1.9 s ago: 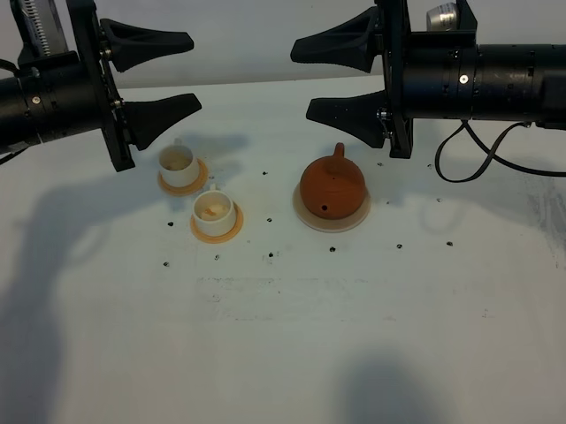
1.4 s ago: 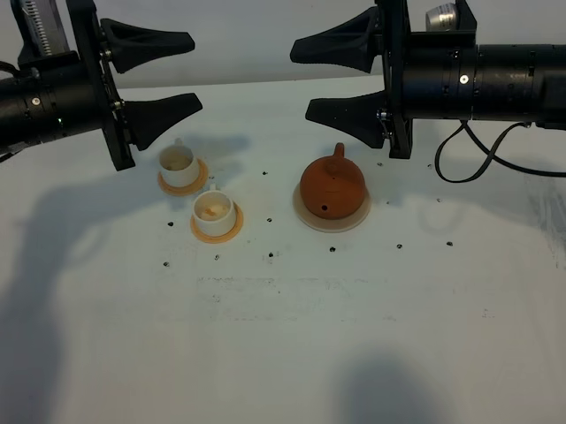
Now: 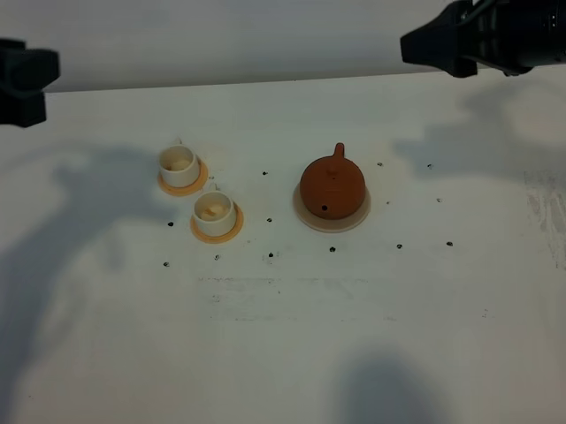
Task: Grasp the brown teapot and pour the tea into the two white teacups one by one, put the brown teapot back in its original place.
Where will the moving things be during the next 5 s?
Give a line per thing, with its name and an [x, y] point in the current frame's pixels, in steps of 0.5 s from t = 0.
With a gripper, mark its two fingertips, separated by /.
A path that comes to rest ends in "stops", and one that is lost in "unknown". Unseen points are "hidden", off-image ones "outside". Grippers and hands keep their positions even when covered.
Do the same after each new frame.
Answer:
right gripper: [402, 42]/[404, 58] [369, 67]/[372, 83] [343, 87]/[347, 103] [296, 103]/[301, 119] [275, 119]/[281, 135] [271, 135]/[276, 151] [271, 136]/[276, 152] [271, 134]/[276, 150] [272, 125]/[278, 140] [298, 102]/[300, 123] [323, 100]/[316, 119]

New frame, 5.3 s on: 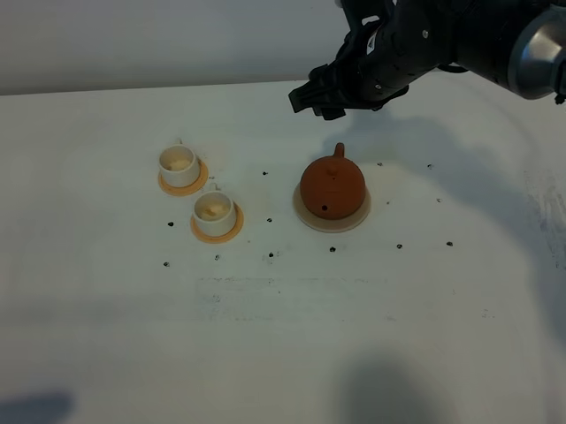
brown teapot: [333, 185] [333, 185] [333, 185] [333, 185] [333, 185] [333, 184] [334, 183] [337, 182] [339, 180] stops
right gripper: [338, 99]/[325, 117] [340, 114]/[303, 128] [348, 113]/[308, 120] [363, 123]/[323, 132] [367, 130]/[328, 140] [370, 135]/[333, 145] [378, 133]/[342, 146] [383, 137]/[350, 151] [389, 135]/[356, 151] [394, 134]/[363, 152] [401, 134]/[371, 153]

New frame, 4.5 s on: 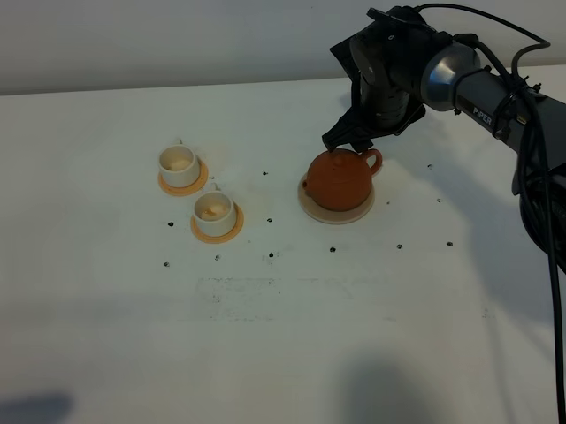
right gripper: [394, 134]/[363, 152] [401, 133]/[371, 153] [408, 133]/[378, 154] [411, 133]/[382, 155] [415, 135]/[384, 157] [414, 135]/[383, 158] [412, 136]/[380, 160] [409, 137]/[377, 162] [415, 132]/[382, 158] [423, 91]/[387, 114] [433, 68]/[396, 85]

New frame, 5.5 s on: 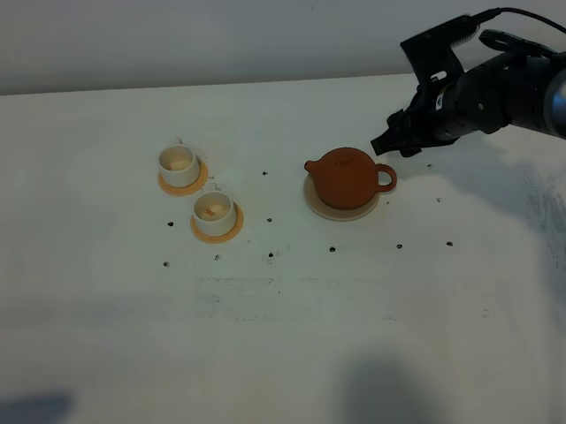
right gripper: [439, 144]/[408, 155] [435, 163]/[407, 178] [433, 173]/[407, 190] [428, 183]/[399, 203] [419, 195]/[391, 216] [437, 172]/[406, 191] [426, 176]/[388, 191] [402, 190]/[368, 207] [395, 196]/[364, 214] [391, 199]/[366, 214] [383, 199]/[370, 207]

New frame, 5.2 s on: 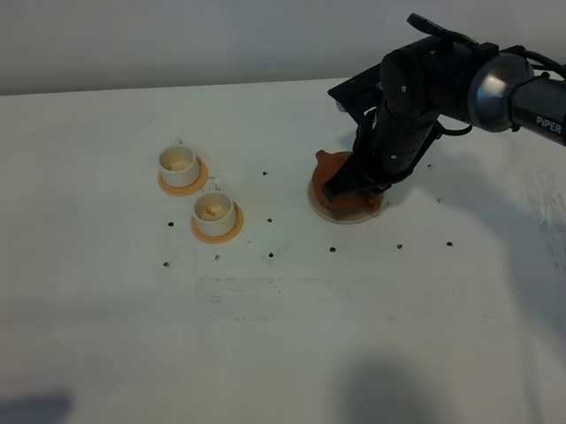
brown teapot: [346, 181] [341, 174] [314, 144] [263, 172] [252, 187] [258, 198] [260, 202] [253, 200] [251, 190] [249, 197] [249, 195]
right gripper: [379, 199]/[371, 204] [373, 192]/[365, 197] [350, 166]/[342, 172] [302, 191]/[294, 198] [292, 200]/[285, 206] [298, 205]/[292, 212] [299, 204]/[294, 211] [294, 197]/[290, 204] [292, 184]/[288, 191] [289, 187]/[286, 194] [288, 182]/[286, 189]

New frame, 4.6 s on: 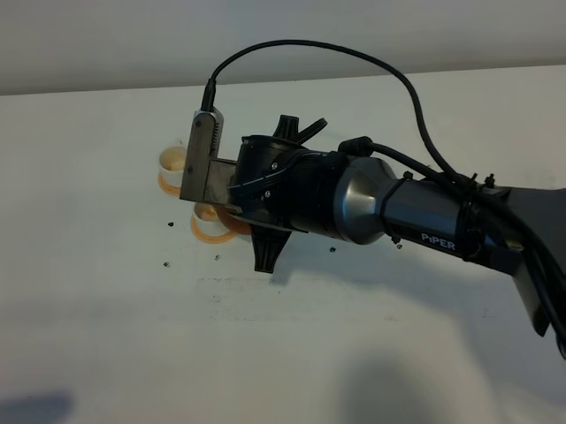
brown teapot: [249, 200] [249, 194] [250, 191] [252, 190] [253, 189] [253, 188] stops
right gripper: [288, 189]/[286, 196] [288, 180]/[286, 187] [288, 176]/[287, 183] [290, 174]/[289, 181] [291, 172]/[290, 179] [291, 171]/[291, 178] [289, 170]/[289, 177] [287, 168]/[287, 175] stops

